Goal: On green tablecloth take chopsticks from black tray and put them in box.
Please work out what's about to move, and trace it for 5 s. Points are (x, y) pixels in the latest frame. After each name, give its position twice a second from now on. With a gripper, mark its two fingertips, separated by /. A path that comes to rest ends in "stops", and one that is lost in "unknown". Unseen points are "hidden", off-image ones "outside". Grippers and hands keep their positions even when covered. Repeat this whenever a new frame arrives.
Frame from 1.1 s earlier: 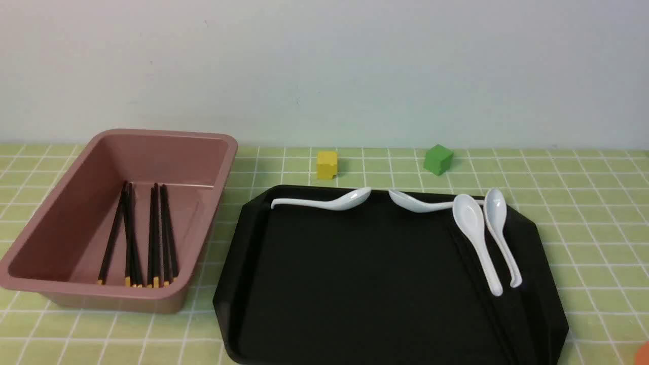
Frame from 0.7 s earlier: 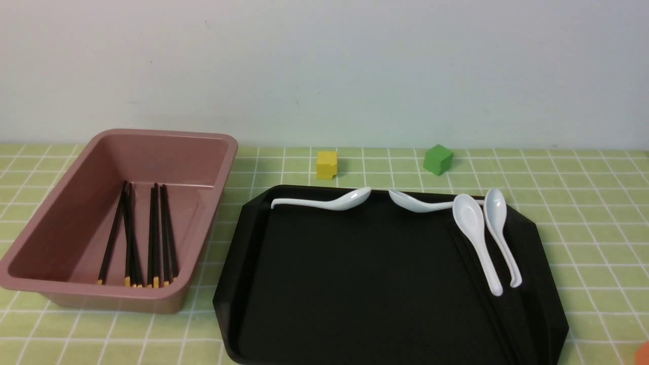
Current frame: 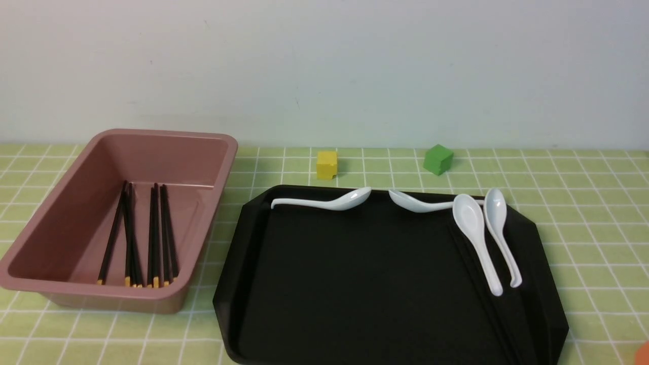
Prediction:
pair of black chopsticks: (484, 295) (484, 295) (484, 295) (484, 295) (484, 295) (484, 295) (437, 270) (298, 195) (158, 121) (153, 221) (169, 229)
robot's right gripper: outside outside outside (609, 344)/(611, 344) (511, 340)/(534, 337) (488, 344)/(516, 339) (474, 334)/(484, 335) (368, 285)/(378, 286) (166, 179)/(177, 178) (150, 225)/(172, 218) outside

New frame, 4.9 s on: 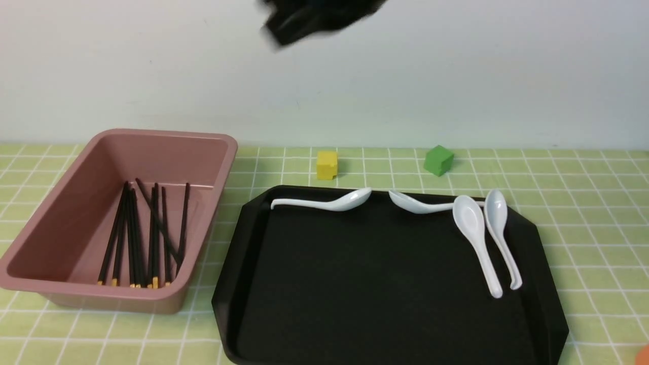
robot's right gripper: (290, 18)/(290, 18) outside outside outside outside (646, 362)/outside outside outside outside stops

